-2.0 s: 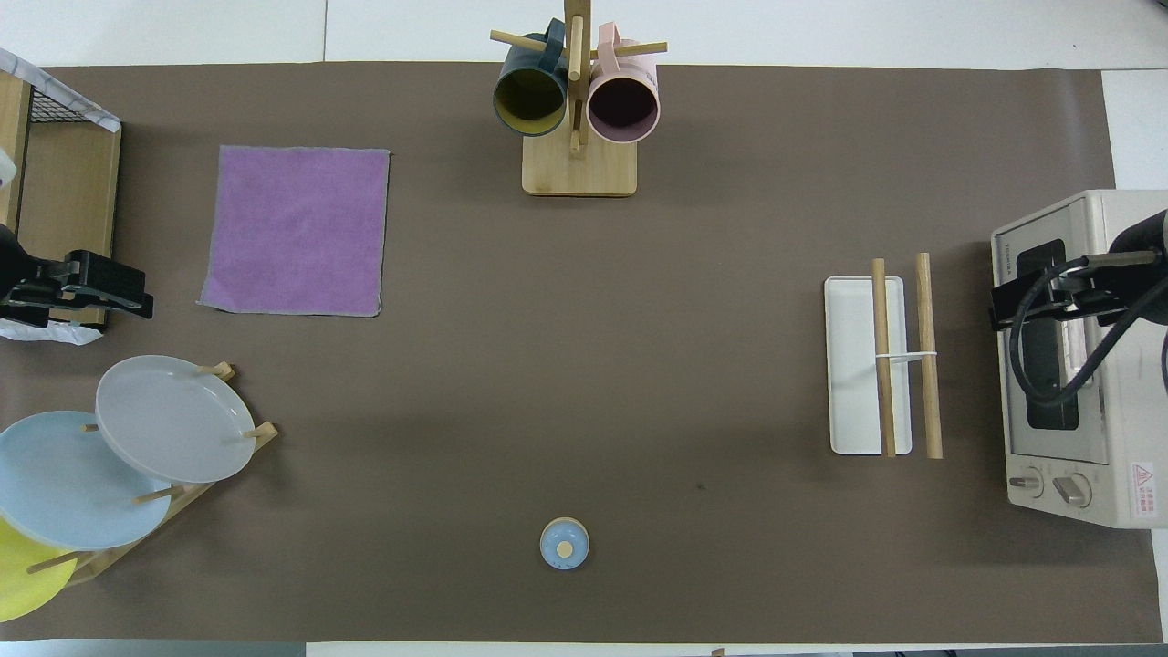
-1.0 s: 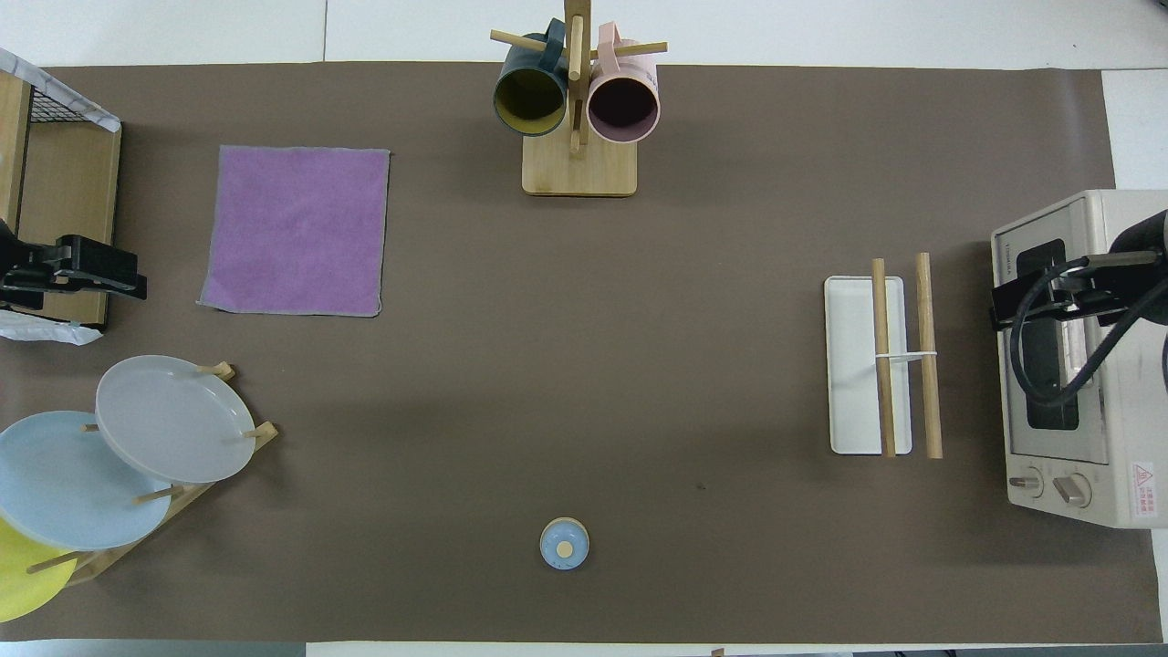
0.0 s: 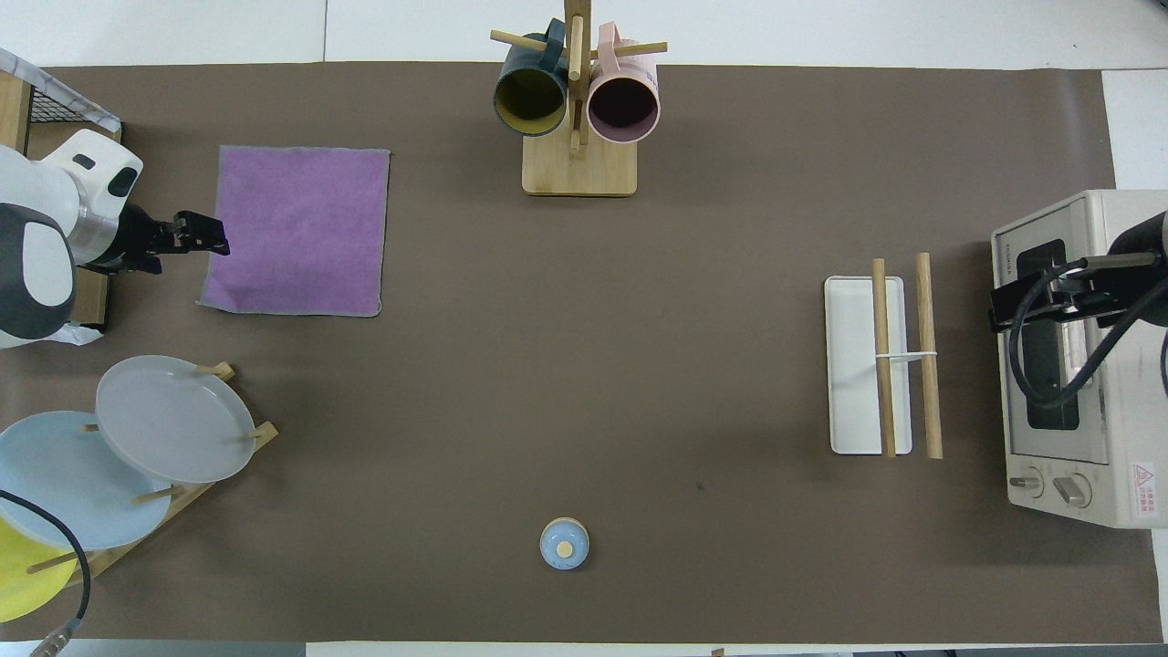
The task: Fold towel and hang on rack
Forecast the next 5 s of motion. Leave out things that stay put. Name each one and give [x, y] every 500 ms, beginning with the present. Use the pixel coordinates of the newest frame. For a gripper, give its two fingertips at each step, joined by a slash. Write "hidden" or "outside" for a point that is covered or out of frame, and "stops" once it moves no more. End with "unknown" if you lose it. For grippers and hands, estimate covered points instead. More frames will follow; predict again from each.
purple and grey towel: [297, 230] [297, 230] [297, 230] [297, 230] [297, 230] [297, 230] [298, 229] [306, 228] [333, 239] [347, 246] [347, 246]
robot's left gripper: [221, 246]/[158, 264] [232, 257]/[172, 274] [227, 269]/[179, 285] [223, 278]/[199, 286] [216, 285]/[211, 287] [215, 284]/[214, 284] [214, 262]/[213, 262] [281, 255]/[280, 255] [367, 313]/[353, 311] [320, 288]/[258, 283] [311, 274]/[256, 279]

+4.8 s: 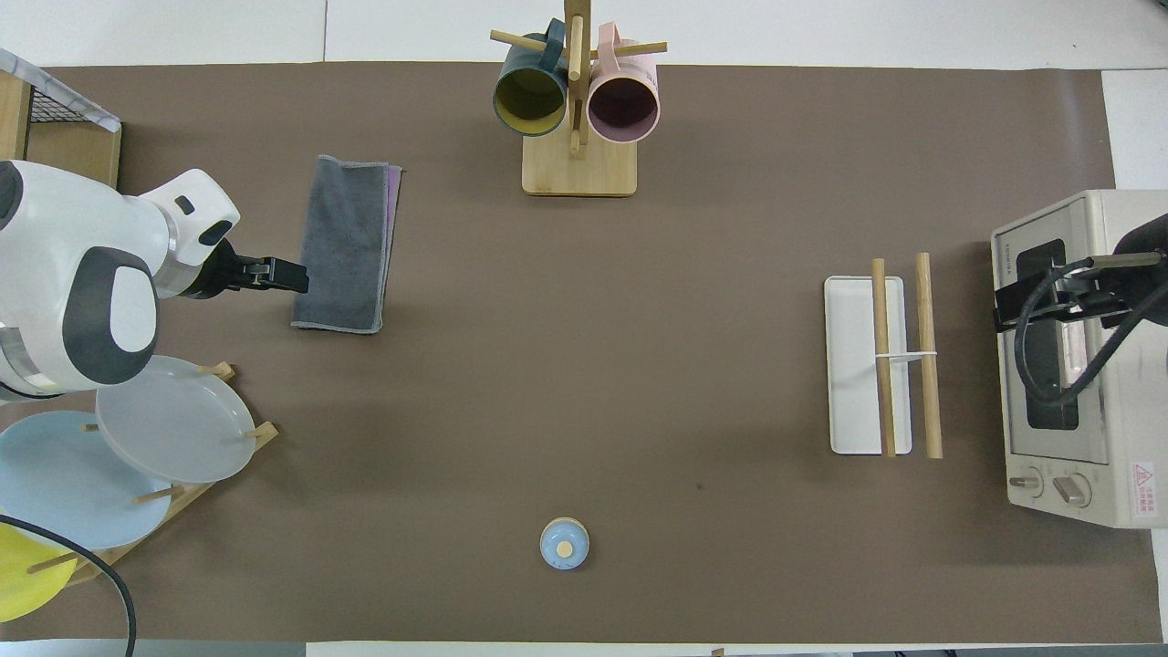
purple and grey towel: [347, 246] [347, 246] [347, 246] [347, 246] [347, 246] [346, 245] [343, 240] [339, 226] [354, 224] [383, 220] [453, 230]
robot's left gripper: [299, 280]/[238, 281] [319, 277]/[269, 284] [325, 259]/[280, 267] [333, 262]/[297, 266] [327, 265]/[309, 266] [319, 267]/[318, 267] [314, 249]/[312, 249] [325, 226]/[323, 228] [334, 195]/[333, 197] [351, 179]/[351, 182] [438, 188]/[439, 191]
robot's right gripper: [1103, 315]/[1003, 319] [1103, 315]/[1003, 319] [1104, 315]/[1004, 319] [1106, 316]/[1005, 319] [1106, 316]/[1005, 319] [1106, 316]/[1005, 319] [1106, 316]/[1006, 319] [1102, 318]/[1002, 322] [1030, 332]/[943, 312] [878, 345]/[825, 271] [709, 322]/[692, 218]

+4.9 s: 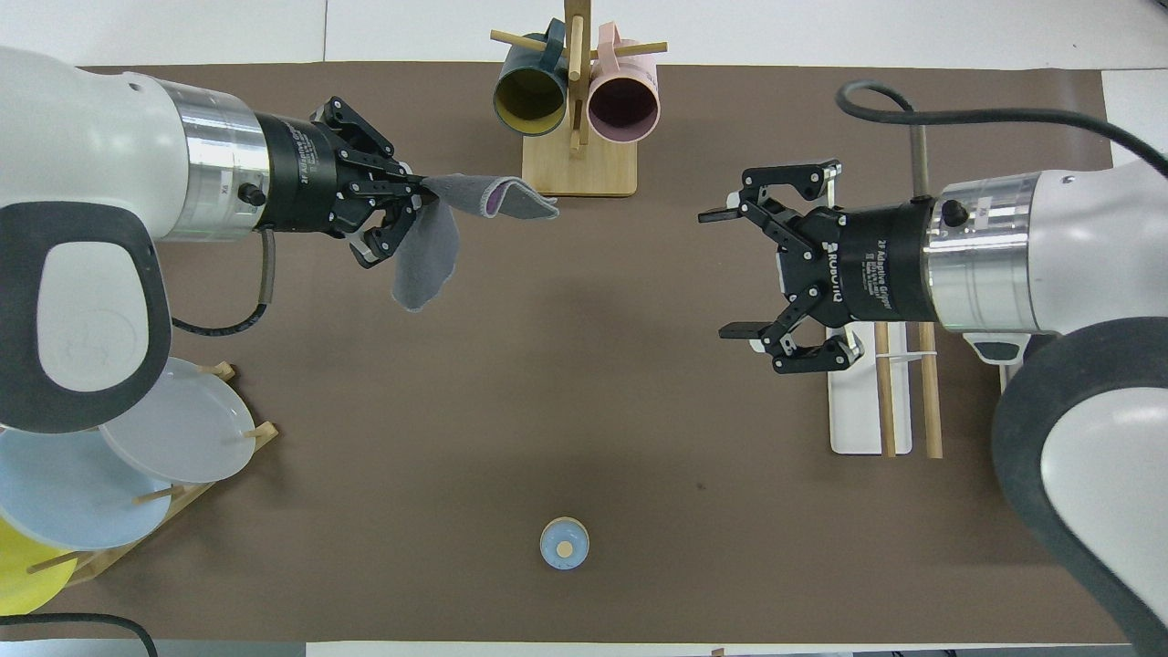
purple and grey towel: [449, 226] [475, 250] [501, 273] [507, 272] [505, 274] [504, 276] [612, 297] [724, 321] [817, 341] [870, 349] [884, 345]
robot's left gripper: [424, 186]/[425, 188] [464, 212]/[465, 214] [501, 237]/[502, 240] [508, 239]/[509, 241] [508, 240]/[509, 242] [503, 233]/[515, 254] [456, 205]/[498, 288] [343, 212]/[361, 301] [266, 220]/[249, 306] [216, 259]/[157, 317] [193, 289]/[112, 322]
robot's right gripper: [730, 325]/[709, 222] [609, 306]/[601, 204] [530, 290]/[528, 196] [532, 269]/[531, 186] [525, 230]/[524, 225] [522, 236]/[522, 233] [607, 286]/[606, 284] [742, 331]/[740, 330] [860, 337]/[858, 337] [923, 338]/[921, 338] [978, 332]/[976, 332]

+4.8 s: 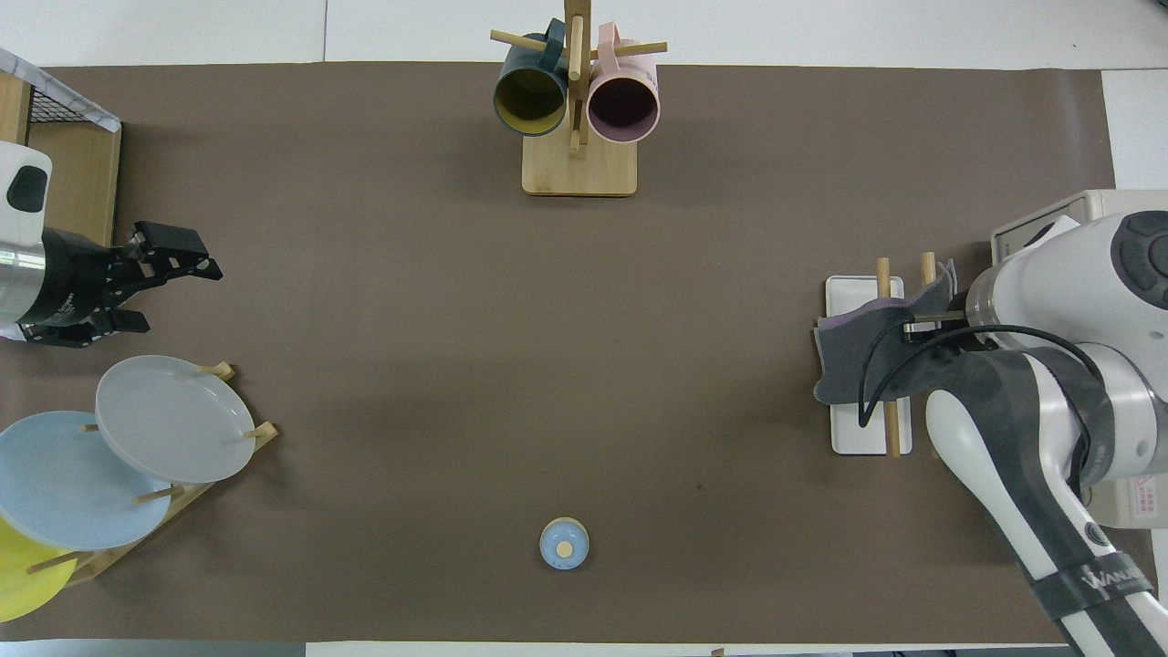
robot's left gripper: [204, 281]/[128, 320] [183, 304]/[93, 324] [185, 306]/[95, 322] [191, 315]/[101, 326] [189, 315]/[98, 324] [173, 308]/[79, 314] [172, 298]/[79, 303] stops
robot's right gripper: [971, 336]/[969, 336] [977, 332]/[975, 332] [988, 334]/[962, 335] [1015, 333]/[932, 336] [1070, 314]/[973, 324] [1088, 311]/[988, 329] [1096, 302]/[994, 319] [1112, 296]/[1013, 307] stops

